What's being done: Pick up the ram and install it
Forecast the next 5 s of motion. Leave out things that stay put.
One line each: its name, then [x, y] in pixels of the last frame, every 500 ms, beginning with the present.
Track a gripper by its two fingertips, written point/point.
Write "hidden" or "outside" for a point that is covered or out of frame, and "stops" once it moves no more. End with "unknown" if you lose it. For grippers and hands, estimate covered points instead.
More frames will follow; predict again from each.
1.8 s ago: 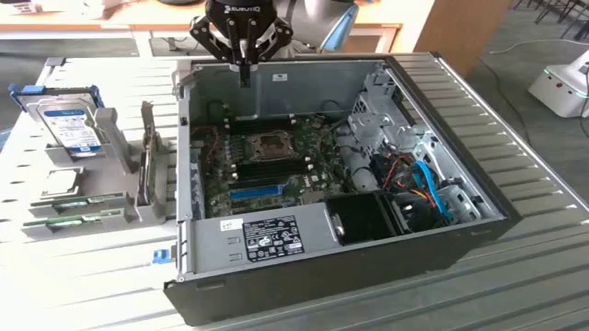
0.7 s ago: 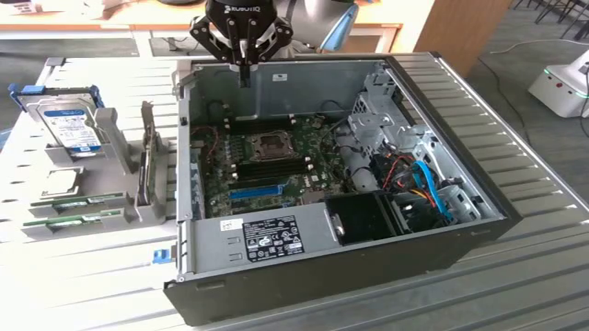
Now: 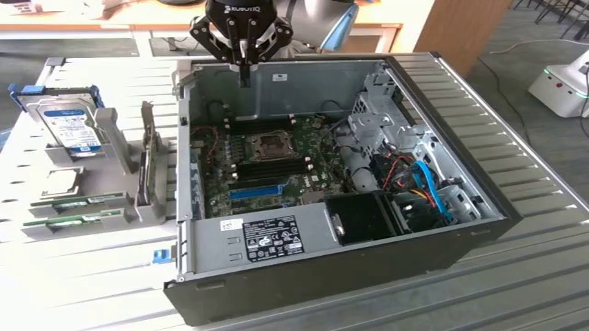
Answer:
black Robotiq gripper: [243, 86]/[248, 86] [242, 86]/[247, 86] [242, 86]/[247, 86] [241, 86]/[247, 86] [240, 86]/[246, 86] [239, 86]/[245, 86] [237, 86]/[243, 86] [235, 86]/[240, 86] [232, 87]/[237, 87] [228, 87]/[234, 87] [225, 88]/[230, 88]

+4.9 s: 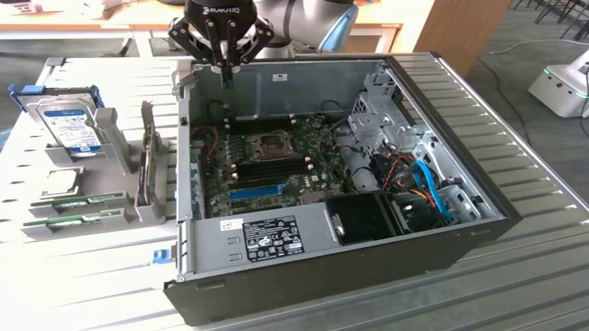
black Robotiq gripper: [225, 88]/[231, 88] [221, 88]/[226, 88] [217, 89]/[222, 89] [213, 89]/[218, 89] [209, 90]/[214, 90] [205, 91]/[211, 91] [203, 92]/[208, 92] [200, 93]/[205, 93] [195, 94]/[200, 94] [188, 96]/[193, 96] [181, 96]/[186, 96]

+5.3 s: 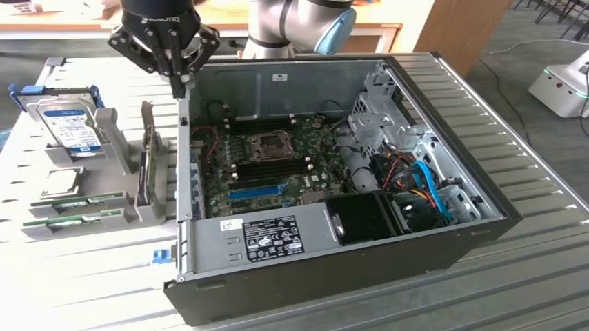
black Robotiq gripper: [177, 97]/[182, 97] [170, 98]/[176, 98] [163, 98]/[169, 98] [156, 99]/[162, 99] [149, 100]/[155, 100] [142, 101]/[149, 101] [135, 102]/[141, 102] [127, 103]/[133, 103] [119, 103]/[126, 103] [112, 104]/[118, 104] [104, 105]/[110, 105]

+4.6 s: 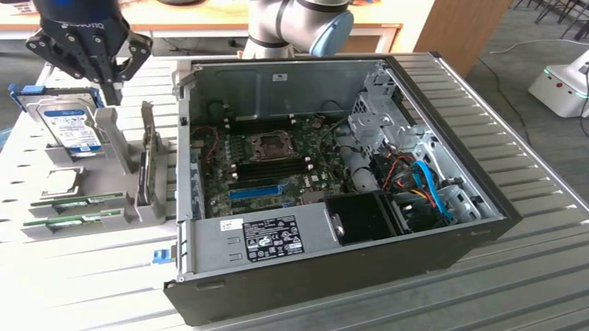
black Robotiq gripper: [110, 104]/[117, 104] [102, 105]/[109, 105] [94, 106]/[101, 106] [85, 106]/[92, 106] [77, 107]/[84, 107] [69, 108]/[76, 108] [60, 109]/[68, 108] [52, 109]/[60, 109] [44, 110]/[52, 109] stops

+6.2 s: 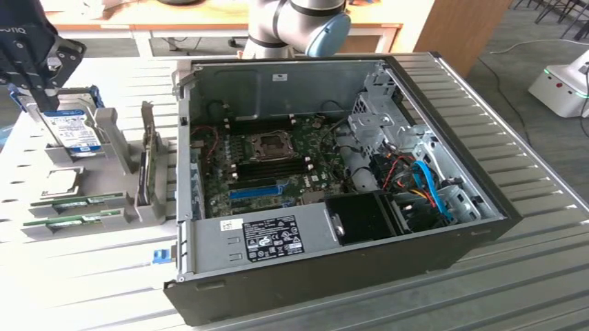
black Robotiq gripper: [44, 111]/[52, 110] [47, 111]/[56, 110] [49, 111]/[57, 110] [49, 112]/[57, 111] [48, 114]/[57, 113] [46, 116]/[55, 115] [42, 118]/[51, 117] [39, 120]/[47, 119] stops

